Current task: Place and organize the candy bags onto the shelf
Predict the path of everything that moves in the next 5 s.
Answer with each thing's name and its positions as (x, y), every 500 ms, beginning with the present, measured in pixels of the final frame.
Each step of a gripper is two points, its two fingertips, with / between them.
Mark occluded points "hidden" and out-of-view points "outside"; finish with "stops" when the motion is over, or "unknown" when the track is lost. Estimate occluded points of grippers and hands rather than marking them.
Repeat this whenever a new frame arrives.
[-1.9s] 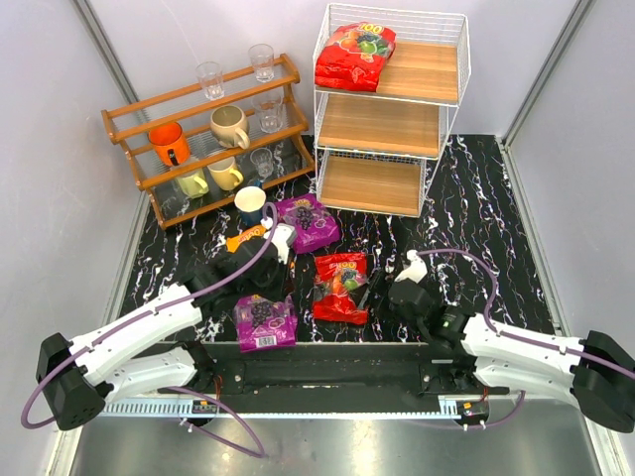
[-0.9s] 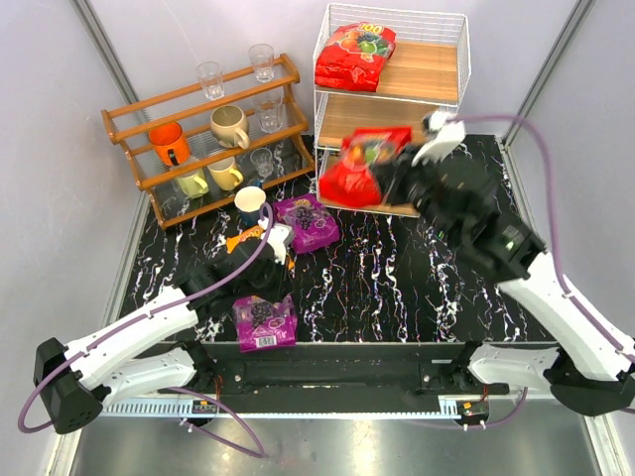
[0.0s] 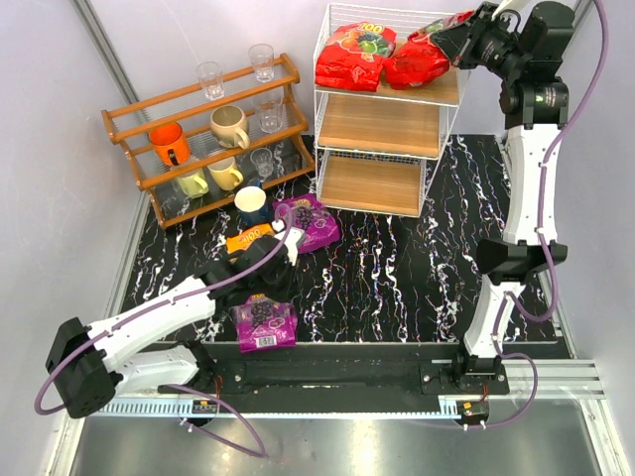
purple candy bag: (307, 223) (307, 223) (307, 223) (307, 223) (307, 223) (307, 223) (305, 223) (313, 231) (321, 240) (347, 262) (362, 288)
robot's left gripper: (300, 291)/(300, 291) (306, 293)/(306, 293) (307, 292)/(307, 292) (308, 290)/(308, 290) (300, 277)/(303, 278) (266, 261)/(282, 263) (255, 266)/(269, 268) (254, 268)/(265, 269) (253, 272)/(263, 273) (255, 275)/(263, 276) (258, 277)/(265, 278)
robot's right gripper: (432, 35)/(432, 35) (429, 30)/(434, 30) (446, 14)/(467, 14) (435, 7)/(450, 7) (368, 94)/(390, 88) (326, 256)/(349, 253) (310, 237)/(336, 236) (320, 219)/(343, 219) (325, 235)/(325, 235) (362, 258)/(362, 258) (367, 288)/(367, 288)

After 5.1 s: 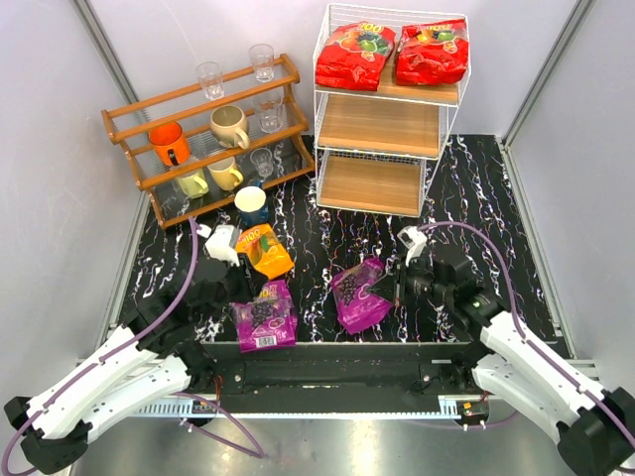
purple candy bag: (361, 295) (362, 291) (363, 288) (364, 262) (350, 188) (339, 149) (337, 134) (346, 129) stops
robot's left gripper: (260, 276)/(266, 277) (260, 278)/(267, 278) (260, 278)/(267, 278) (262, 279)/(269, 280) (267, 279)/(273, 279) (274, 279)/(280, 280) (278, 278)/(283, 279) (281, 277)/(286, 278) (294, 260)/(298, 262) (333, 180)/(333, 180) (346, 158)/(346, 158)
robot's right gripper: (367, 290)/(367, 290) (374, 285)/(389, 289) (373, 286)/(377, 287) (378, 265)/(378, 265) (356, 177)/(356, 177) (346, 128)/(346, 128) (347, 114)/(347, 114) (356, 110)/(356, 110) (368, 105)/(368, 105) (361, 110)/(361, 110) (357, 110)/(357, 110)

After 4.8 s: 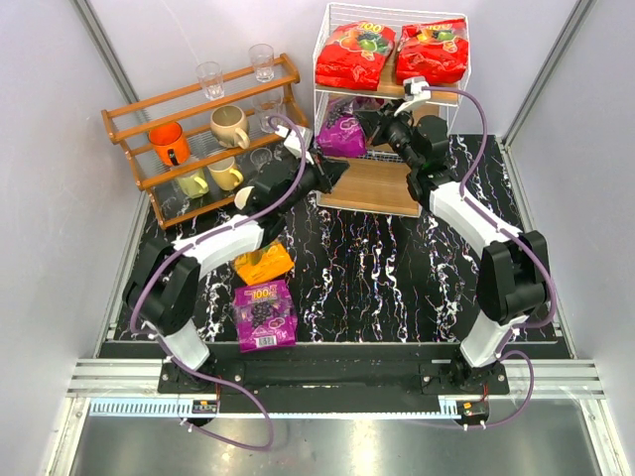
purple candy bag: (345, 127) (350, 121) (353, 118) (355, 116) stops
purple candy bag: (265, 316) (265, 316) (265, 316) (265, 316) (265, 316) (265, 316) (265, 316) (268, 315) (298, 309) (363, 305) (354, 301)
robot's left gripper: (348, 161)/(348, 161) (346, 148)/(346, 148) (351, 145)/(351, 145) (360, 131)/(360, 131) (339, 139)/(339, 139) (303, 164)/(310, 166) (237, 220)/(249, 221) (228, 231)/(241, 231) (226, 235)/(238, 235) (225, 237)/(237, 237) (218, 241)/(231, 240)
robot's right gripper: (357, 112)/(357, 112) (364, 109)/(364, 109) (360, 124)/(378, 123) (390, 142)/(412, 139) (398, 184)/(421, 183) (365, 237)/(384, 234) (297, 315)/(320, 310) (272, 312)/(290, 311) (305, 299)/(305, 299) (371, 289)/(371, 289) (355, 289)/(360, 288)

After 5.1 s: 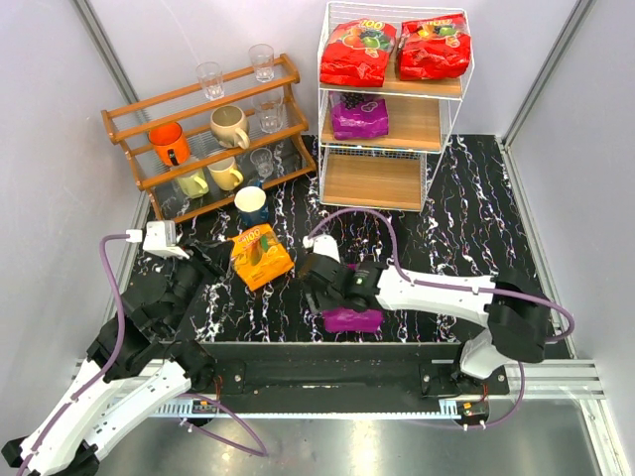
purple candy bag: (351, 299) (334, 305) (334, 302) (334, 302) (334, 301) (337, 299) (372, 251) (393, 185) (397, 150) (405, 133) (400, 129)
robot's left gripper: (218, 241)/(230, 241) (220, 241)/(232, 240) (223, 241)/(235, 240) (226, 242)/(237, 241) (228, 242)/(240, 242) (228, 244)/(240, 243) (235, 247)/(244, 246) (256, 238)/(265, 238) (268, 235)/(277, 236) (271, 232)/(279, 233) (273, 233)/(281, 233)
robot's right gripper: (311, 302)/(333, 295) (330, 277)/(359, 276) (350, 294)/(374, 297) (352, 293)/(371, 297) (348, 310)/(366, 314) (353, 311)/(353, 311) (368, 262)/(368, 262) (400, 174)/(400, 174) (407, 124)/(407, 124) (416, 115)/(416, 115) (404, 113)/(404, 113)

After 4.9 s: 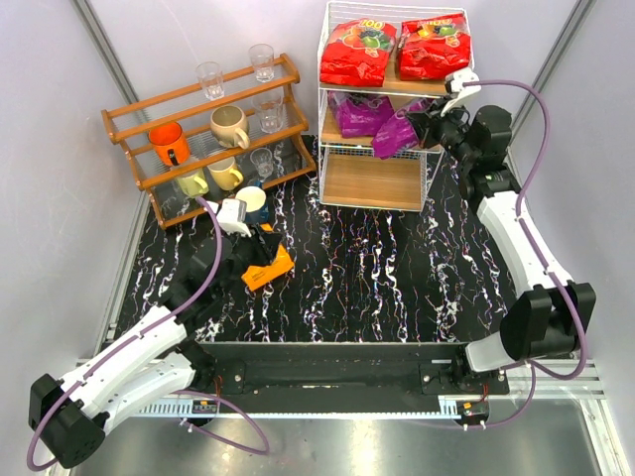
purple candy bag: (402, 129) (385, 129) (378, 133) (391, 134) (399, 142) (400, 134) (402, 127) (406, 126) (410, 124) (410, 121) (410, 119)
robot's left gripper: (273, 233)/(281, 233) (272, 235)/(280, 236) (273, 236)/(279, 237) (277, 239)/(283, 239) (280, 239)/(286, 240) (281, 239)/(287, 240) (283, 238)/(288, 238) (285, 238)/(290, 238) (331, 201)/(336, 203) (391, 165)/(391, 165) (411, 148)/(411, 148)
robot's right gripper: (407, 114)/(407, 114) (382, 109)/(382, 109) (375, 112)/(375, 112) (399, 112)/(399, 112) (405, 120)/(405, 120) (416, 104)/(416, 104) (414, 109)/(414, 109) (419, 122)/(419, 122) (428, 125)/(428, 125) stops

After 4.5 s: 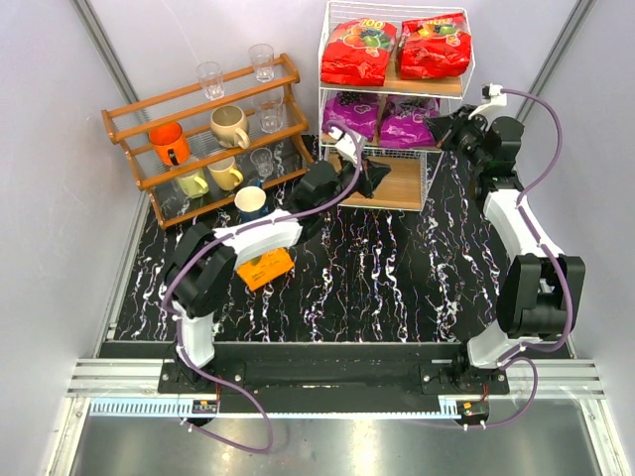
orange candy bag: (261, 257) (261, 257) (261, 257) (261, 257) (261, 257) (261, 257) (261, 257) (261, 257) (261, 257) (266, 256) (315, 240)
robot's left gripper: (390, 166)/(390, 166) (411, 148)/(411, 148) (411, 142)/(411, 142) (415, 138)/(415, 138) (429, 122)/(429, 122) (421, 159)/(421, 159) (323, 211)/(340, 216) (252, 243)/(275, 243) (227, 247)/(254, 245) (221, 251)/(248, 249) (221, 257)/(247, 255)
robot's right gripper: (427, 120)/(427, 120) (426, 120)/(426, 120) (420, 124)/(433, 125) (433, 121)/(449, 121) (435, 130)/(452, 130) (441, 137)/(459, 138) (386, 199)/(408, 200) (295, 247)/(318, 243) (267, 252)/(289, 248) (263, 257)/(287, 255) (300, 264)/(300, 264)

